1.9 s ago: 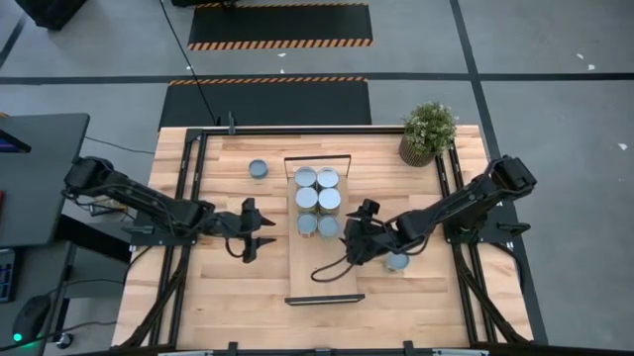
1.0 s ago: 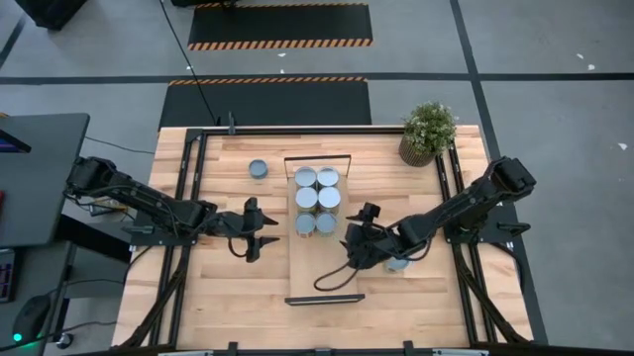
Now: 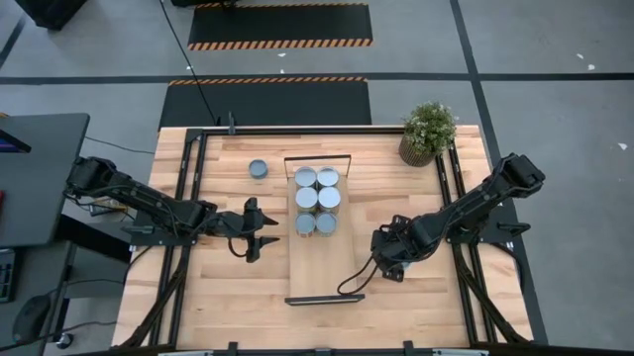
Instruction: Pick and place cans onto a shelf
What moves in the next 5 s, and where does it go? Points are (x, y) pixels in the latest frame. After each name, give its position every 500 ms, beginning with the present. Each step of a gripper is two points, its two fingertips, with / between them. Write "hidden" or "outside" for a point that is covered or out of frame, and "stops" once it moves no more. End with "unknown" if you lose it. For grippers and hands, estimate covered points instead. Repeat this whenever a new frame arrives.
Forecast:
teal can with silver lid: (396, 262) hidden hidden hidden (347, 246) (337, 247) (332, 247) hidden (332, 245) stops
robot's left gripper: (278, 224)/(280, 239) (278, 224)/(280, 239) (278, 224)/(280, 239) (278, 225)/(280, 239) (279, 223)/(280, 238) (276, 223)/(277, 236) (276, 223)/(277, 236) (275, 223)/(277, 236) (275, 222)/(277, 236) (263, 212)/(267, 223) (257, 180)/(265, 192)
robot's right gripper: (385, 264)/(390, 241) (398, 269)/(403, 247) (404, 268)/(408, 249) (387, 256)/(388, 237) (353, 255)/(352, 235) (340, 262)/(339, 242) (338, 263)/(337, 239) (334, 255)/(333, 231) (335, 251)/(335, 226) (348, 237)/(350, 212) (356, 221)/(362, 197)

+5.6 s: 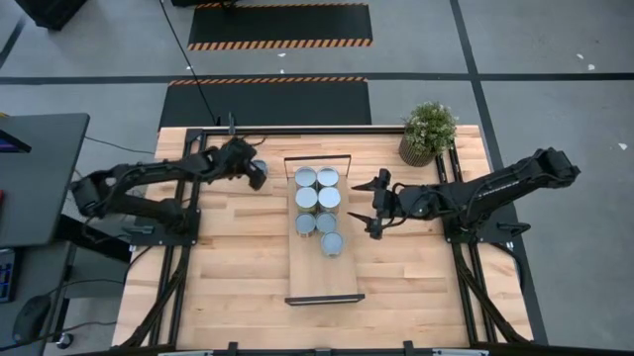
teal can with silver lid: (258, 170) (258, 170) (259, 184) (262, 207) (264, 231) (280, 257) (302, 267) (311, 272) (310, 277) hidden hidden
robot's left gripper: (249, 158)/(263, 171) (256, 159)/(269, 170) (254, 169)/(265, 181) (253, 177)/(262, 188) (259, 223)/(262, 238) (277, 252)/(276, 271) (305, 250)/(303, 271) (316, 263)/(308, 283) (311, 266)/(300, 284) (311, 271)/(296, 285) (313, 274)/(295, 285)

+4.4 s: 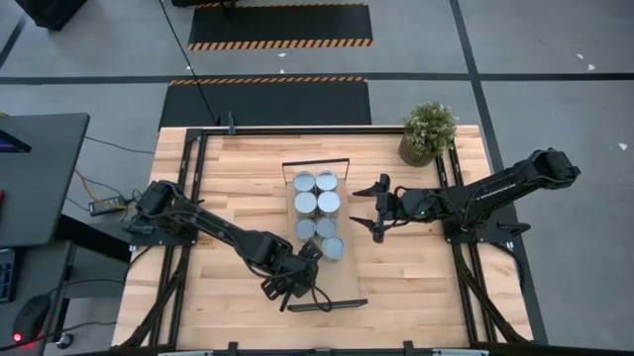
robot's left gripper: (312, 270)/(296, 284) (312, 273)/(295, 284) (315, 276)/(296, 288) (315, 279)/(297, 292) (317, 274)/(299, 287) (318, 269)/(301, 284) (320, 275)/(303, 288) (319, 275)/(304, 291) stops

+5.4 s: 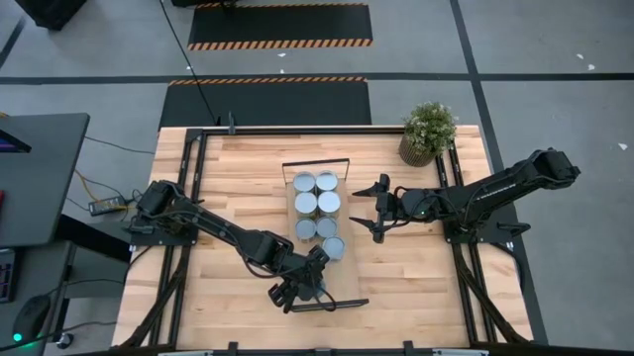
teal can with silver lid: (315, 289) (315, 289) (318, 297) (320, 302) stops
robot's left gripper: (321, 278)/(305, 294) (321, 277)/(305, 294) (324, 273)/(305, 293) (325, 272)/(305, 292) (323, 269)/(309, 294) (327, 268)/(313, 293) (322, 266)/(309, 292) (319, 266)/(307, 292) (312, 266)/(300, 292) (302, 263)/(288, 289) (297, 262)/(282, 288)

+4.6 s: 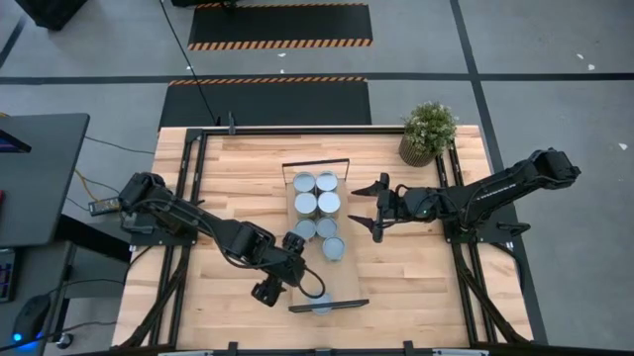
robot's left gripper: (301, 263)/(286, 289) (297, 261)/(282, 287) (296, 266)/(279, 291) (285, 242)/(273, 270) (267, 199)/(274, 226) (258, 204)/(264, 230) (273, 219)/(275, 246) (285, 270)/(285, 296) (267, 309)/(273, 329) (263, 289)/(274, 309) (264, 257)/(274, 282)
robot's right gripper: (348, 216)/(351, 193) (347, 215)/(352, 194) (348, 230)/(348, 206) (348, 231)/(348, 207) (349, 234)/(349, 210) (353, 242)/(353, 216) (372, 215)/(377, 190) (374, 223)/(375, 198) (374, 238)/(371, 212) (370, 268)/(364, 242) (365, 250)/(362, 224)

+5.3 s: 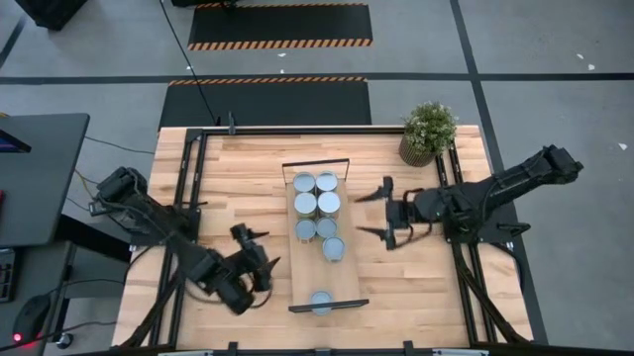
robot's left gripper: (269, 233)/(280, 257) (303, 228)/(302, 254) (314, 238)/(303, 262) (307, 249)/(293, 271) (295, 257)/(285, 276) (296, 253)/(288, 273) (293, 252)/(287, 273) (292, 257)/(285, 278) (307, 270)/(298, 289) (313, 276)/(303, 295) (316, 282)/(305, 301)
robot's right gripper: (356, 229)/(355, 203) (356, 227)/(355, 203) (351, 226)/(355, 203) (335, 251)/(338, 226) (325, 307)/(325, 277) (325, 345)/(322, 314) outside/(324, 337) outside/(329, 343) (340, 329)/(339, 299) (343, 319)/(343, 289) (336, 309)/(338, 280)

